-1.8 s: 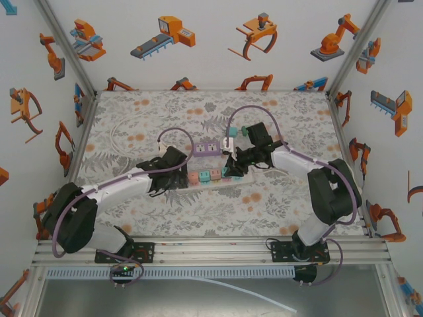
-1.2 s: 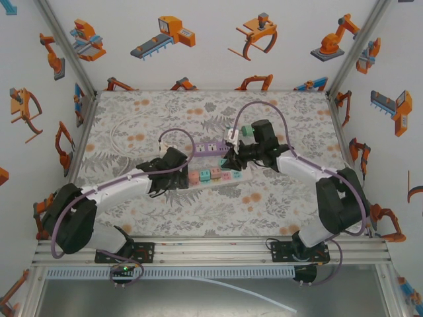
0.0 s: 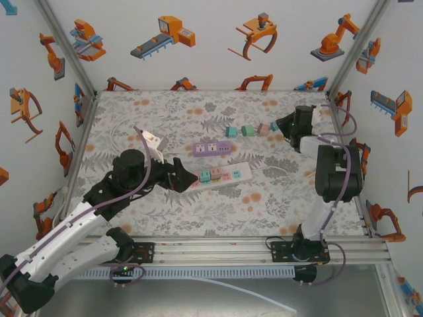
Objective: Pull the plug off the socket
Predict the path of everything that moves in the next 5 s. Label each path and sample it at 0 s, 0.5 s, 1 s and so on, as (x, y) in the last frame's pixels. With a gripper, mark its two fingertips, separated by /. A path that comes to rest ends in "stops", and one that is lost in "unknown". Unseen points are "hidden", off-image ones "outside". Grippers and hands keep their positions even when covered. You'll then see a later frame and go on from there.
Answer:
teal plug: (276, 126) (277, 129) (276, 137) (277, 137) (277, 137) hidden (277, 137) stops
robot's left gripper: (176, 158)/(194, 166) (172, 160)/(191, 167) (167, 160)/(187, 166) (155, 161)/(178, 162) (148, 163)/(171, 160) (147, 169)/(170, 164) (150, 173)/(173, 169) (157, 175)/(178, 171) (164, 175)/(181, 172) (166, 176)/(181, 174) (168, 174)/(183, 172)
robot's right gripper: (287, 116)/(290, 121) (289, 120)/(291, 126) (291, 125)/(294, 134) (296, 104)/(302, 111) (238, 127)/(246, 116) (214, 164)/(213, 148) (209, 174)/(207, 161) (208, 176)/(207, 169) (208, 176)/(207, 169) (207, 175)/(206, 168) (207, 171)/(207, 165)

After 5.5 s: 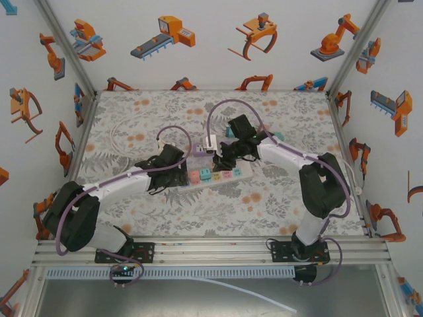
brownish pink plug: (217, 160) (222, 146) (240, 132) (258, 135) (257, 140) (260, 140) (260, 140) hidden hidden hidden (260, 140)
robot's left gripper: (168, 173)/(184, 172) (165, 174)/(183, 173) (165, 166)/(185, 166) (177, 159)/(194, 168) (174, 159)/(191, 168) (172, 159)/(190, 167) (165, 159)/(186, 165) (154, 161)/(177, 162) (150, 167)/(173, 164) (153, 171)/(175, 168) (157, 175)/(180, 171)
robot's right gripper: (207, 167)/(206, 160) (208, 150)/(210, 143) (251, 113)/(257, 115) (263, 126)/(267, 130) (261, 127)/(265, 132) (265, 127)/(272, 134) (270, 108)/(279, 111) (228, 127)/(236, 118) (209, 163)/(209, 150) (201, 180)/(198, 167) (201, 180)/(199, 172)

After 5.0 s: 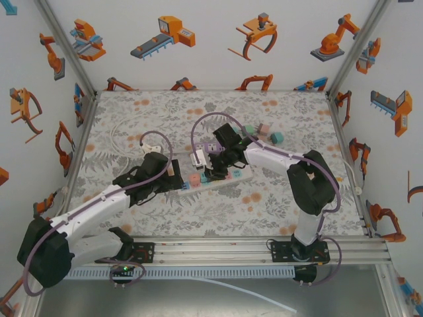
teal plug: (206, 178) (206, 178) (206, 178) (204, 175) (202, 172) (205, 155) (229, 127) (242, 134) (243, 140) (245, 142) (247, 143)
robot's left gripper: (157, 175)/(180, 171) (162, 178)/(180, 175) (163, 179)/(181, 176) (164, 179)/(181, 176) (164, 179)/(181, 176) (161, 176)/(179, 173) (173, 163)/(189, 165) (179, 161)/(193, 171) (176, 163)/(193, 175) (175, 162)/(192, 174) (171, 163)/(190, 173)
robot's right gripper: (201, 180)/(199, 172) (200, 179)/(198, 172) (200, 179)/(198, 172) (199, 179)/(198, 172) (198, 172)/(197, 165) (200, 158)/(202, 151) (232, 116)/(238, 116) (251, 122)/(256, 126) (250, 130)/(255, 134) (251, 132)/(257, 137) (256, 134)/(263, 140)

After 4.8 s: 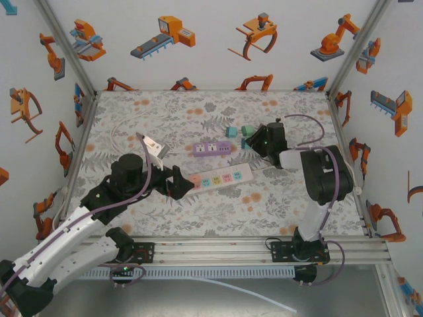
salmon pink plug: (194, 180) (194, 180) (194, 180) (194, 180) (194, 180) (195, 182) (195, 182) (194, 180) (192, 175) (198, 163) (216, 143)
robot's left gripper: (175, 162)/(192, 173) (161, 165)/(183, 171) (147, 169)/(170, 167) (146, 173)/(169, 169) (151, 176)/(173, 172) (155, 179)/(176, 174) (160, 182)/(181, 178) (163, 181)/(183, 177) (165, 179)/(184, 176) (165, 179)/(185, 175) (159, 180)/(181, 176)
robot's right gripper: (254, 134)/(260, 140) (258, 121)/(264, 124) (222, 133)/(228, 126) (195, 162)/(196, 148) (189, 179)/(187, 166) (189, 184)/(187, 177) (189, 184)/(187, 177) (188, 182)/(186, 175) (188, 179)/(188, 173) (185, 174)/(185, 167) (192, 153)/(194, 146)

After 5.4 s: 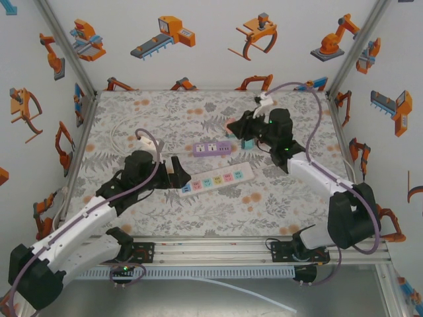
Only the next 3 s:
salmon pink plug: (231, 126) (264, 137) (271, 144) (272, 149) stops
robot's left gripper: (167, 165)/(187, 166) (180, 161)/(196, 171) (182, 162)/(197, 174) (179, 161)/(195, 172) (174, 159)/(193, 168) (136, 159)/(161, 160) (105, 165)/(130, 160)
robot's right gripper: (231, 115)/(237, 114) (274, 123)/(278, 127) (280, 140)/(283, 145) (278, 137)/(284, 146) (287, 132)/(296, 140) (299, 143)/(313, 150) (293, 145)/(315, 152)

